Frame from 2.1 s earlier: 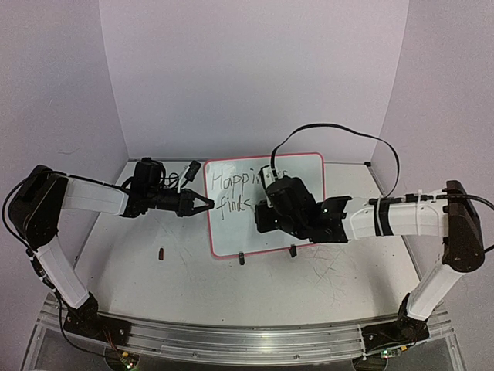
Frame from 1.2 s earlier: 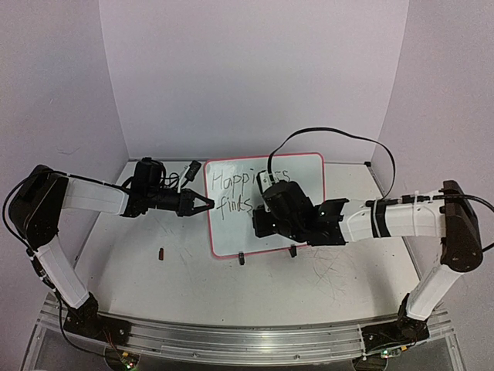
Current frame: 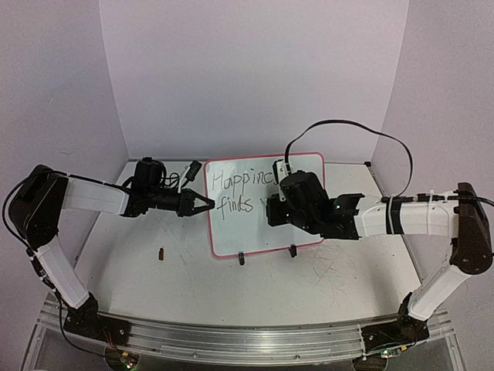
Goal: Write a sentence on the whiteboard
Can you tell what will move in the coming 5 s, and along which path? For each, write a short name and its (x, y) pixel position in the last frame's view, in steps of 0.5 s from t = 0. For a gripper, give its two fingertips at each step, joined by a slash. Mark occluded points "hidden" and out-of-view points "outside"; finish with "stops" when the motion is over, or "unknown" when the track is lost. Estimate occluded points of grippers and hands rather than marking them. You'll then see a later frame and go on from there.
white marker pen: (270, 204) (269, 204) (269, 208) (270, 210) (272, 203) (271, 208) (271, 214) (270, 219) (271, 212) (282, 199) (279, 201)
robot's right gripper: (269, 201)/(272, 201) (268, 201)/(271, 200) (268, 208)/(270, 208) (271, 208)/(274, 207) (273, 199)/(275, 199) (272, 198)/(275, 198) (271, 208)/(274, 207) (270, 218)/(273, 218) (263, 213)/(266, 213) (280, 198)/(282, 198) (277, 201)/(279, 200)

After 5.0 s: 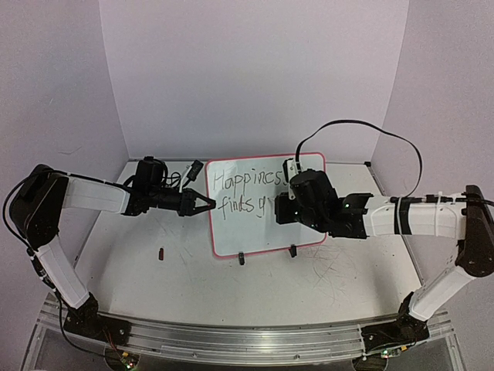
white marker pen: (279, 201) (278, 202) (277, 203) (279, 205) (282, 206) (282, 202) (279, 200) (286, 199) (290, 197) (289, 199) (288, 202)
robot's right gripper: (277, 201)/(279, 200) (277, 201)/(279, 201) (277, 203)/(279, 203) (278, 205)/(280, 205) (282, 205)/(285, 205) (281, 200)/(284, 200) (278, 200)/(280, 200) (290, 192)/(293, 192) (288, 197)/(291, 197) (287, 197)/(289, 197) (285, 200)/(287, 200)

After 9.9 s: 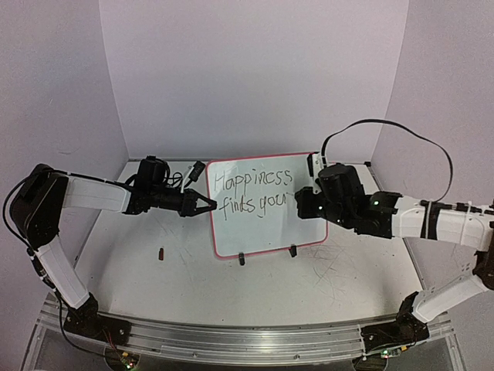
white marker pen: (299, 197) (314, 173) (297, 201) (297, 201) (298, 202) (299, 204) (298, 206) (307, 195) (325, 180) (325, 180) (320, 179)
robot's left gripper: (215, 206)/(215, 206) (213, 207)/(213, 207) (211, 207)/(211, 208) (211, 207)/(211, 207) (210, 207)/(211, 207) (211, 207)/(211, 207) (210, 207)/(211, 207) (210, 207)/(211, 207) (209, 207)/(210, 207) (187, 206)/(195, 209) (152, 212)/(170, 207)
robot's right gripper: (297, 195)/(299, 195) (313, 170)/(315, 170) (295, 198)/(297, 198) (295, 199)/(298, 199) (296, 200)/(299, 200) (297, 202)/(299, 202) (297, 204)/(299, 204) (306, 190)/(309, 189) (323, 177)/(326, 177) (322, 178)/(325, 178) (317, 177)/(319, 177)

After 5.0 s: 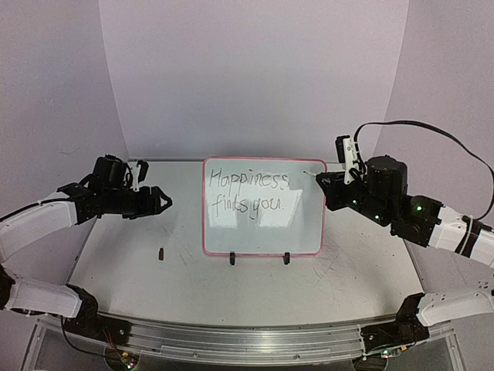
white marker pen: (320, 179) (315, 178) (312, 178) (308, 174) (270, 174) (246, 180) (241, 177) (241, 180) (242, 179) (240, 183) (237, 187)
dark red marker cap: (161, 254) (161, 254) hidden hidden (211, 182) hidden hidden hidden hidden hidden hidden
robot's left gripper: (153, 207)/(170, 203) (149, 253)/(163, 250) (151, 257)/(159, 256) (157, 235)/(160, 235) (204, 187)/(206, 190) (207, 182)/(209, 186) (209, 187)/(211, 190) (209, 187)/(211, 190) (211, 190)/(213, 194) (211, 192)/(213, 195) (210, 195)/(211, 199)
robot's right gripper: (318, 177)/(321, 177) (310, 176)/(312, 175) (310, 177)/(312, 176) (321, 170)/(324, 169) (267, 170)/(269, 168) (242, 180)/(244, 179) (242, 176)/(244, 175) (240, 179)/(242, 179) (241, 177)/(243, 176) (240, 180)/(242, 179) (237, 188)/(239, 187)

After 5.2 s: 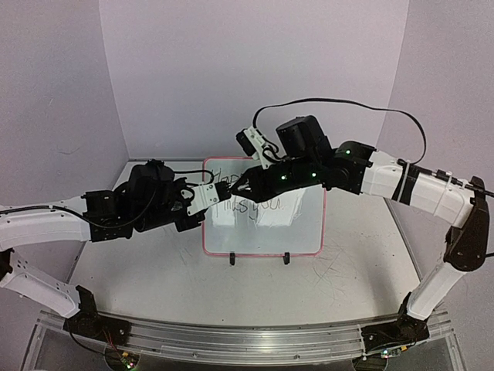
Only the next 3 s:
white marker pen: (236, 189) (233, 190) (229, 194) (221, 196) (170, 203) hidden hidden
robot's left gripper: (212, 196)/(213, 199) (211, 196)/(212, 199) (203, 198)/(204, 201) (203, 217)/(205, 220) (159, 226)/(162, 226) (159, 262)/(162, 261) (147, 255)/(169, 251)
robot's right gripper: (232, 191)/(234, 190) (225, 192)/(227, 192) (218, 194)/(220, 194) (235, 166)/(255, 168) (327, 104)/(358, 110) (336, 115)/(369, 117) (345, 113)/(378, 114)

